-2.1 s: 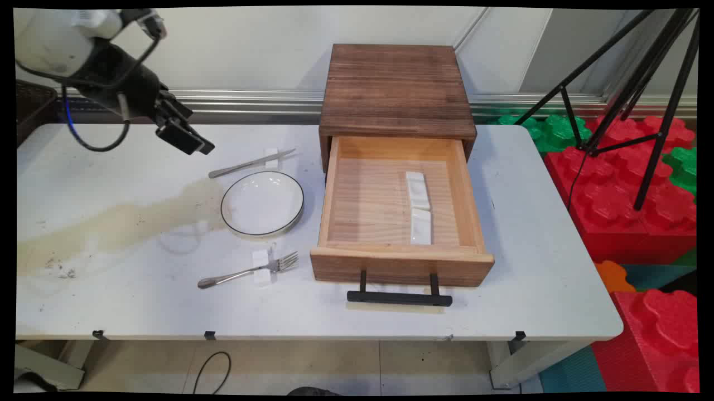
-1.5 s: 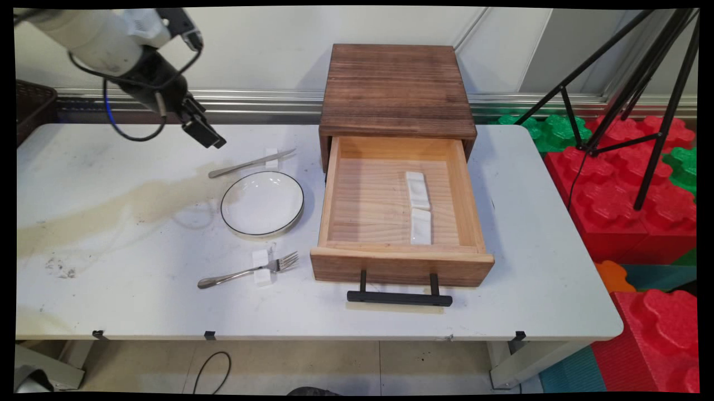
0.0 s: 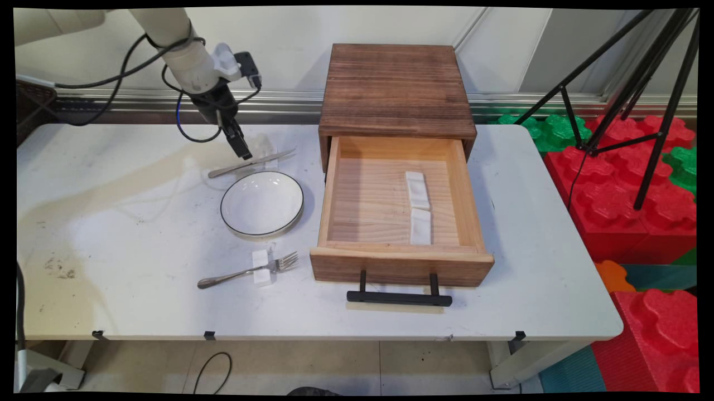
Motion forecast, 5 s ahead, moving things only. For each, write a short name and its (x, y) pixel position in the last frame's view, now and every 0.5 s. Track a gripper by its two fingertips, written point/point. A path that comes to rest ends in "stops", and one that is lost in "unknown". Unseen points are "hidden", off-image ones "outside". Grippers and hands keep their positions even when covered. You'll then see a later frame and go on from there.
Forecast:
silver table knife: (252, 163) (252, 163) (252, 163) (252, 163) (251, 162) (246, 153) (238, 136) (241, 115) (244, 93) (261, 83) (296, 92)
black robot gripper: (248, 158)/(241, 138) (252, 167)/(247, 147) (254, 171)/(250, 152) (255, 169)/(253, 159) (255, 166)/(253, 159) (252, 156)/(249, 149) (244, 138)/(242, 131) (248, 117)/(245, 111) (252, 96)/(249, 90) (268, 87)/(265, 79) (304, 97)/(301, 89)

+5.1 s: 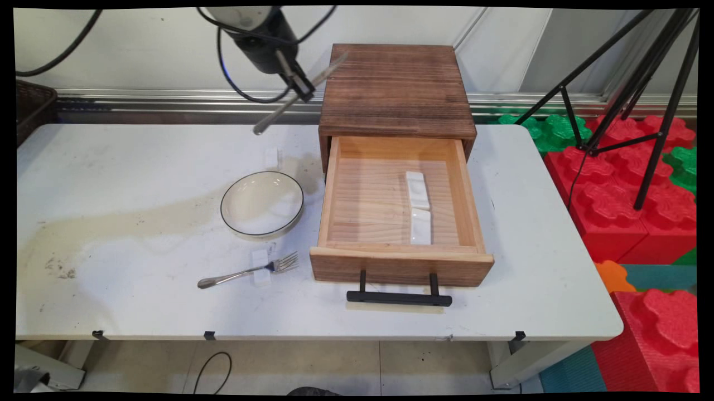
silver table knife: (301, 94) (337, 105) (362, 125) (387, 147) (408, 167) (406, 177) (403, 182) (399, 186) (398, 188) (397, 190) (394, 194)
black robot gripper: (309, 98)/(306, 90) (344, 109)/(340, 102) (370, 131)/(367, 123) (395, 153)/(393, 144) (417, 174)/(415, 165) (414, 184)/(412, 175) (410, 190)/(407, 181) (405, 193)/(403, 184) (404, 195)/(402, 186) (405, 201)/(402, 186) (407, 208)/(402, 184)

